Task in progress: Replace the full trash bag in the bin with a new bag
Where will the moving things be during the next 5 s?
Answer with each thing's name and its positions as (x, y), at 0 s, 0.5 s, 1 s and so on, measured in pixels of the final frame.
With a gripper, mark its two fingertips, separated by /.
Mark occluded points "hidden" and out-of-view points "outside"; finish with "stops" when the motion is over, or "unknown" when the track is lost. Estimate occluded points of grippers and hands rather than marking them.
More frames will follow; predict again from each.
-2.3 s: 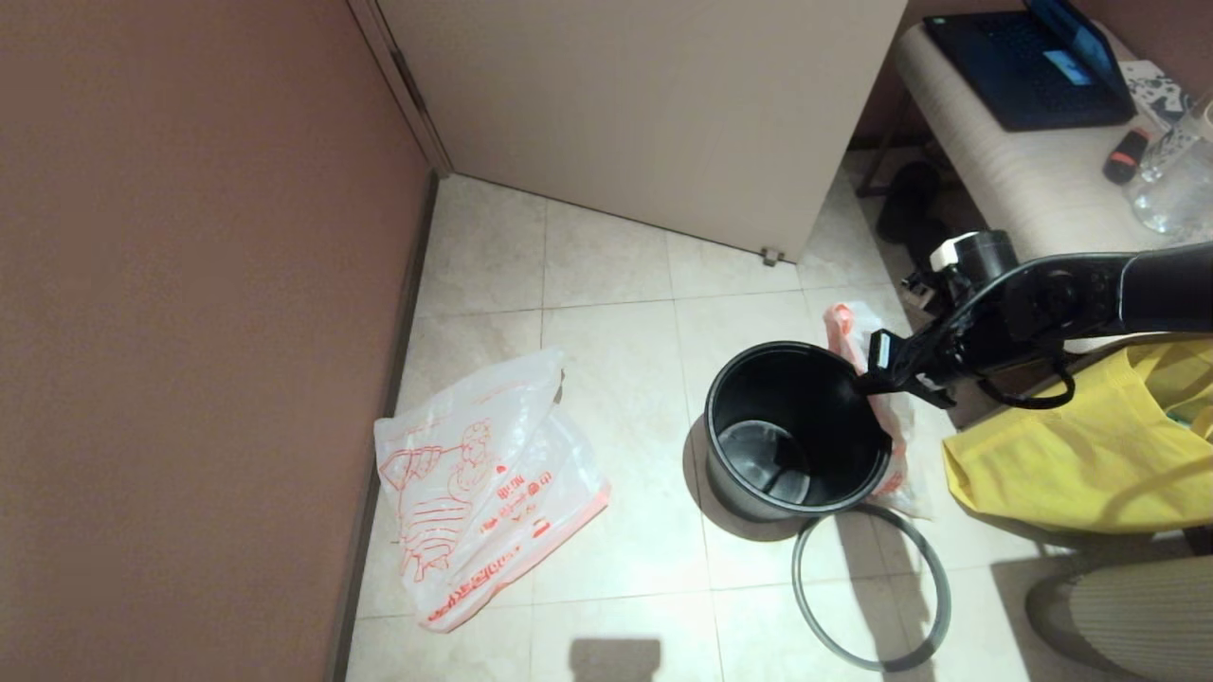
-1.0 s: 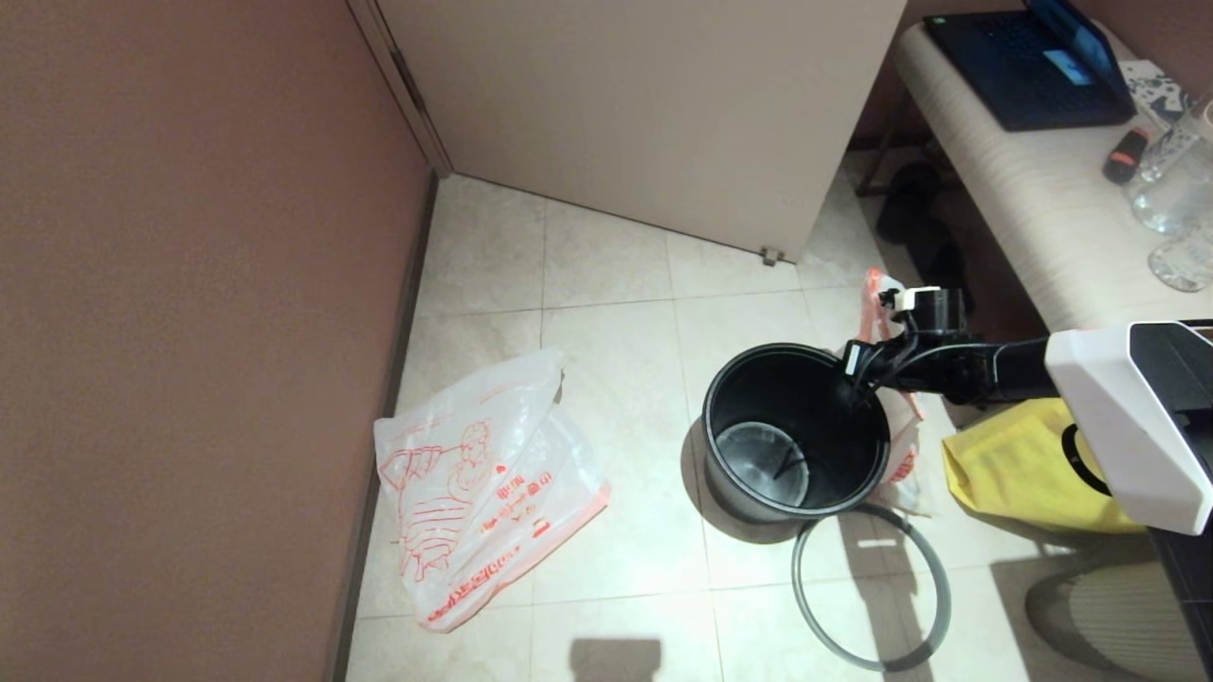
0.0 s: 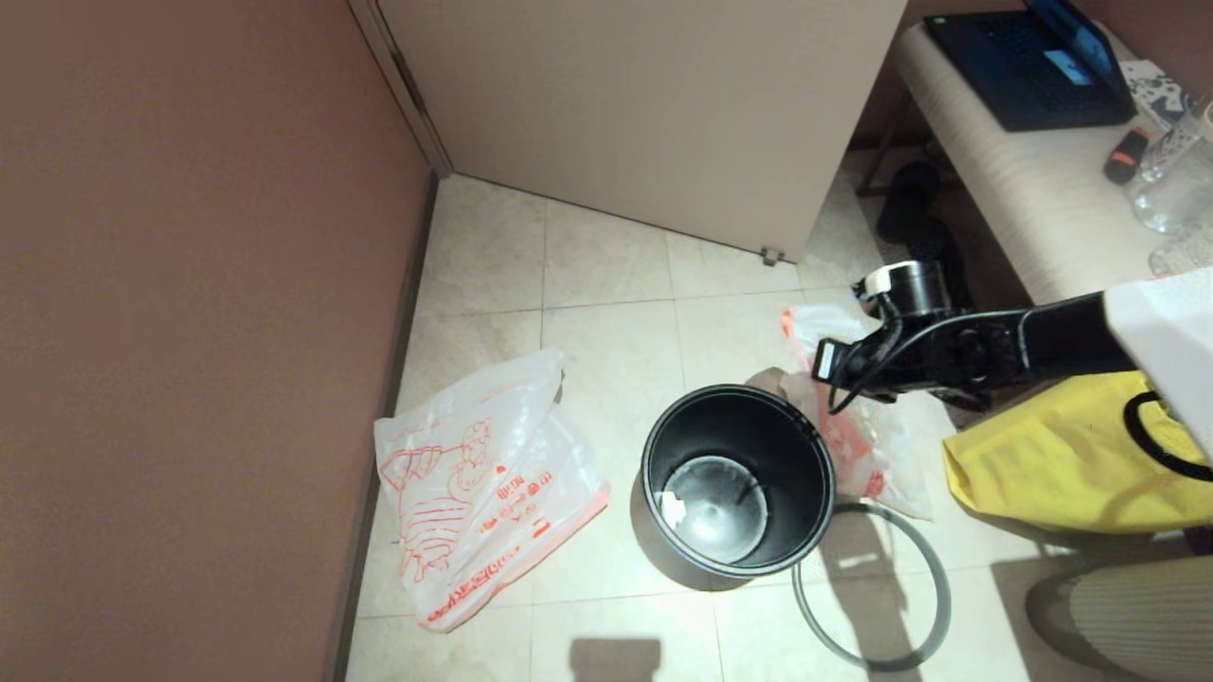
robot's left gripper: outside outside outside outside outside outside outside outside outside outside (5, 644)/(8, 645)
robot's right gripper: (823, 373)/(825, 373) (949, 383)/(951, 384) outside outside outside outside outside stops

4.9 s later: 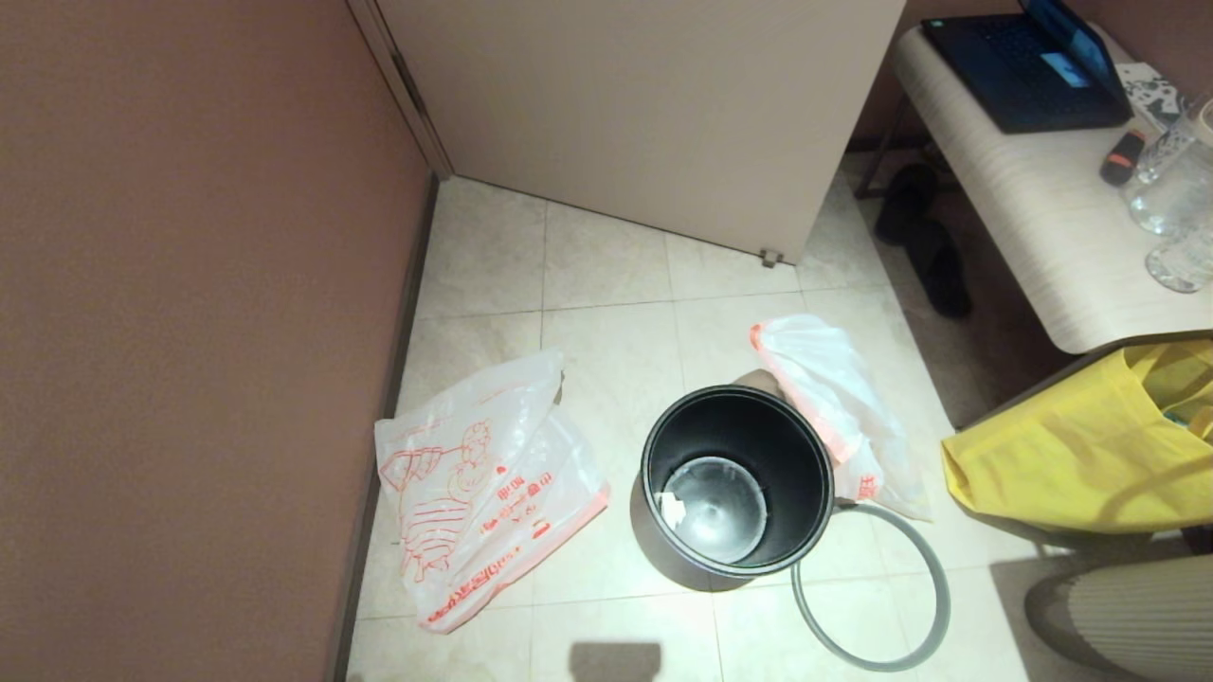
robot's left gripper: outside (108, 481)/(111, 481) (340, 450)/(342, 451) (454, 503)/(455, 504) (505, 524)/(506, 525) (520, 529)/(521, 530) (539, 528)/(544, 537) (533, 515)/(554, 550) (530, 528)/(555, 572) (533, 540)/(543, 556) (526, 537)/(527, 538)

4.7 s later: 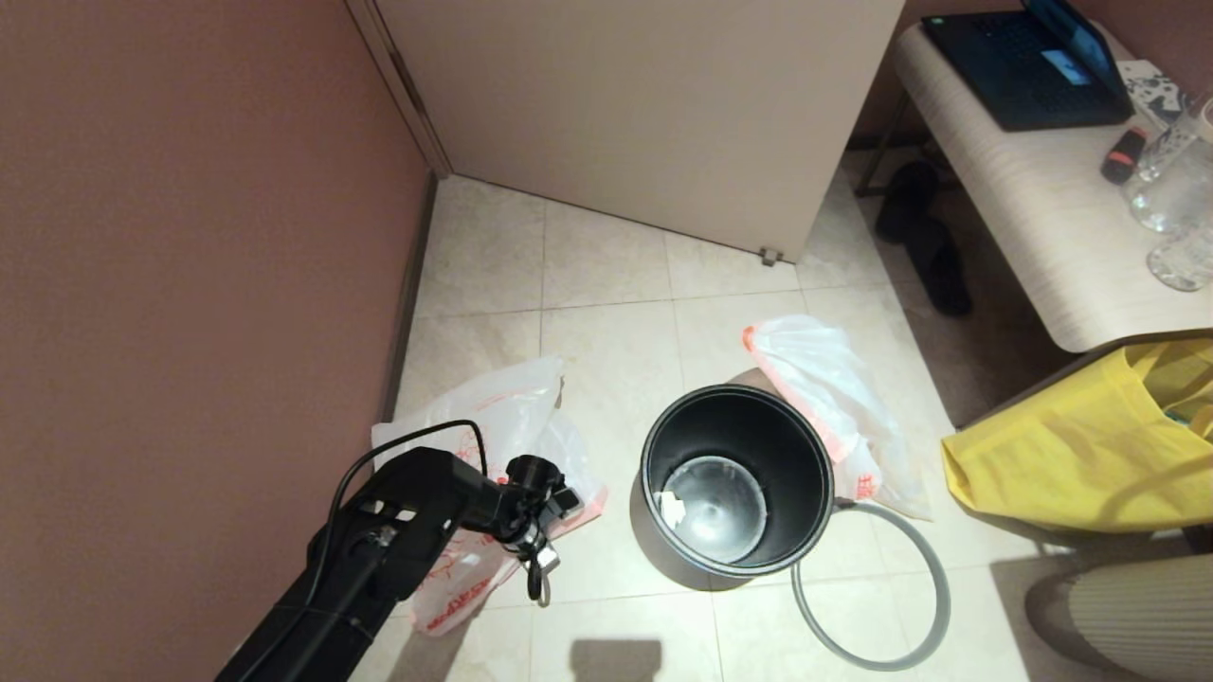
empty white bag with red print: (485, 493) (488, 491) (489, 498) (476, 490) (462, 481) (504, 364) (559, 320) (610, 370) (663, 430) (742, 421) (751, 394)
robot's left gripper: (535, 547)/(535, 548) (524, 527)/(525, 528) (519, 498)/(520, 499) (454, 464)/(455, 465) (378, 370)/(380, 371) (397, 254)/(399, 255) (506, 172)/(509, 173) (607, 254)/(609, 255) (657, 280)/(660, 281) (751, 249)/(754, 250) (753, 212)/(755, 213)
robot's right gripper: outside outside outside outside outside outside outside outside outside (1143, 339)/(1146, 338) (1022, 311)/(1025, 310)

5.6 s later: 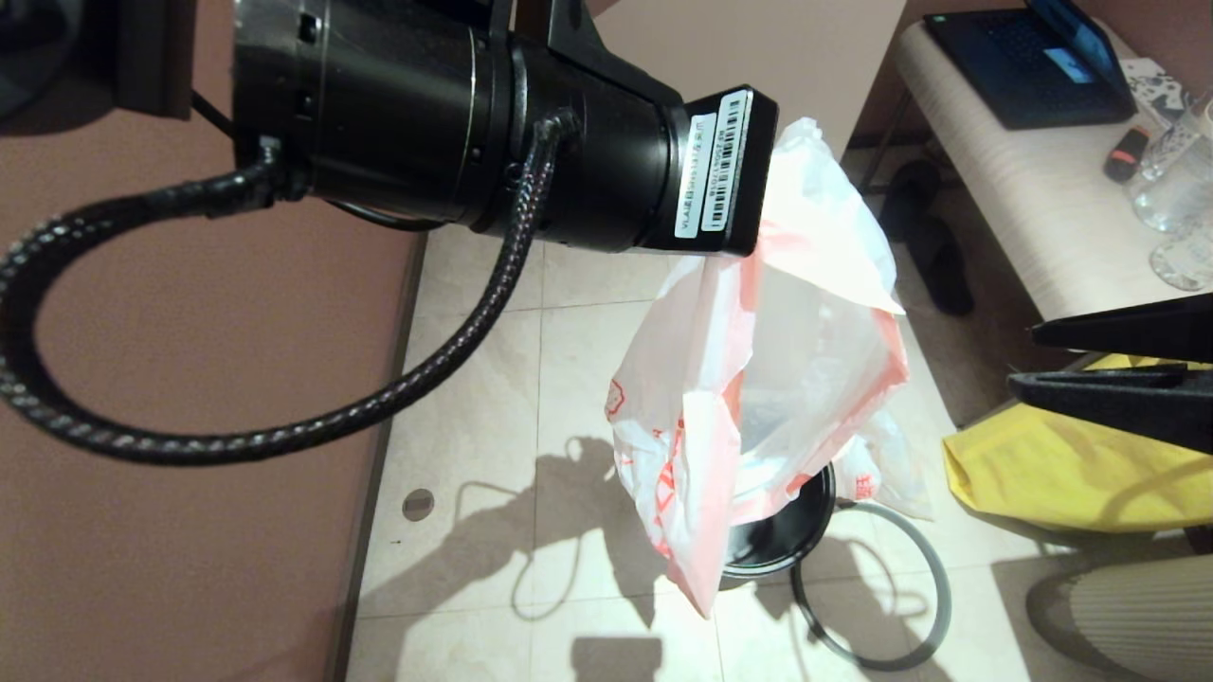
empty white bag with red print: (756, 360) (764, 360) (772, 360) (762, 353) (737, 345) (734, 348) (821, 366) (935, 379) (951, 376) (920, 417) (856, 438)
robot's left gripper: (771, 227)/(774, 227) (791, 216)/(794, 215) (791, 183)/(794, 182) (764, 120)/(767, 117) (754, 103)/(758, 98) (687, 159)/(690, 154) (578, 201)/(634, 46) (481, 194)/(541, 104) (491, 241)/(556, 179) (502, 259)/(569, 205) (516, 278)/(585, 229)
robot's right gripper: (1008, 369)/(1036, 320) (923, 376)/(975, 280) (856, 344)/(925, 246) (824, 294)/(884, 226) (844, 232)/(846, 229) (841, 244)/(843, 243) (905, 273)/(906, 273) (1032, 181)/(1031, 184) (979, 288)/(979, 290) (951, 272)/(949, 273) (827, 402)/(827, 399)

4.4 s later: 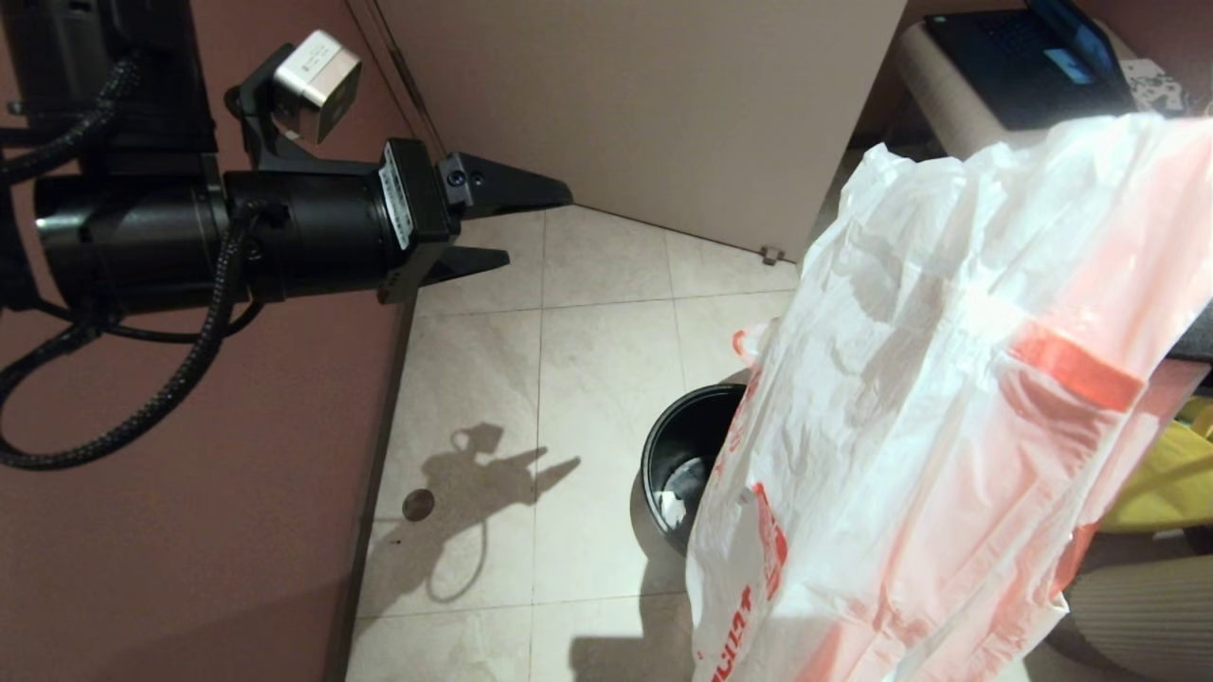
empty white bag with red print: (933, 413) (869, 434) (805, 454) (767, 463) (780, 451) (773, 455) (770, 460) (774, 468) (780, 473) (778, 481) (774, 490)
robot's left gripper: (500, 256)/(567, 201) (512, 273)/(581, 224) (540, 286)/(610, 242) (556, 305)/(626, 267) (561, 318)/(619, 295) (596, 252)/(598, 252) (661, 234)/(663, 234) (694, 285)/(695, 285) (716, 330)/(716, 330) (713, 250)/(714, 249) (701, 296)/(701, 295)
robot's right gripper: (964, 297)/(962, 298) (842, 364)/(841, 362) (811, 423)/(811, 419) (818, 469)/(818, 466) (849, 405)/(849, 403) (838, 429)/(838, 428) (823, 442)/(823, 440) (825, 445)/(825, 443) (845, 447)/(845, 446) (843, 488)/(843, 487) (829, 553)/(828, 551)

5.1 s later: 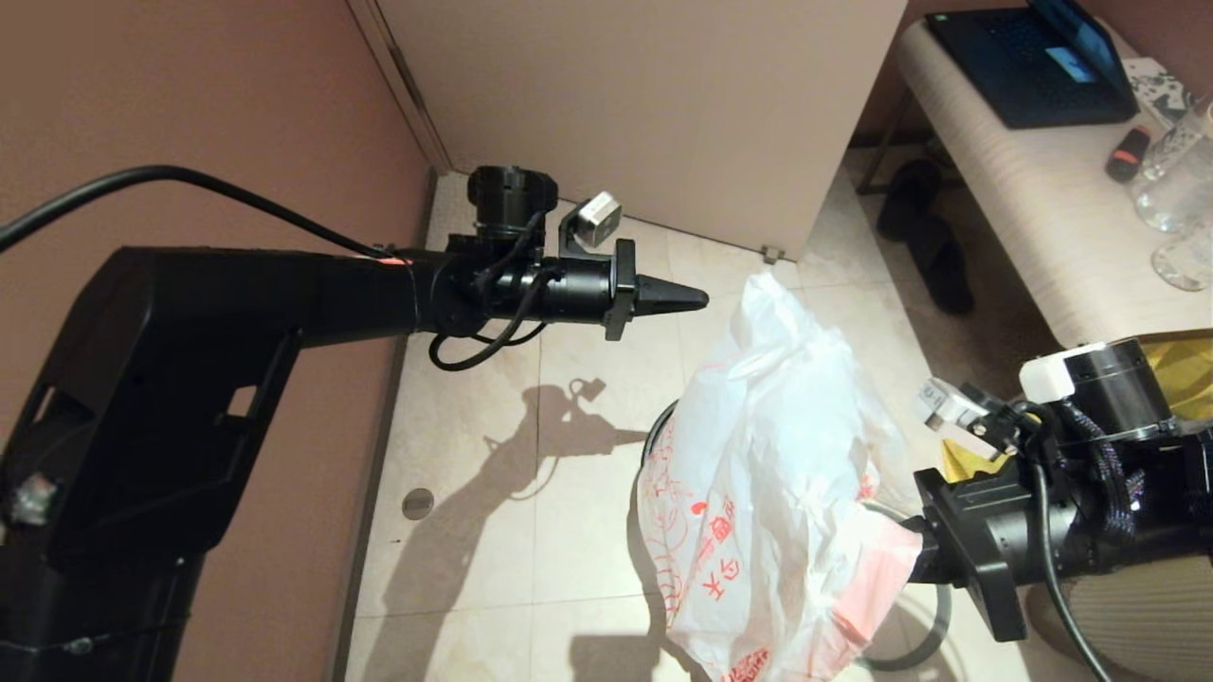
empty white bag with red print: (773, 493) (772, 499) (777, 514) (784, 529) (788, 530) (779, 519) (757, 503) (757, 496) (787, 493) (819, 488) (839, 480)
robot's left gripper: (705, 301)/(705, 301) (749, 307)/(750, 306) (765, 358)/(765, 357) (777, 412)/(778, 412) (759, 472)/(759, 472) (716, 404)/(717, 403) (615, 255)/(616, 254) (601, 218)/(602, 217) (570, 188)/(571, 187) (566, 177)/(567, 176) (568, 176)/(569, 175)
robot's right gripper: (823, 560)/(823, 558) (821, 585)/(820, 583) (832, 602)/(832, 599) (835, 609)/(834, 606) (851, 567)/(850, 565) (828, 491)/(828, 489) (758, 442)/(759, 440) (800, 479)/(800, 476) (852, 466)/(852, 463) (957, 444)/(957, 441) (958, 378)/(957, 376)

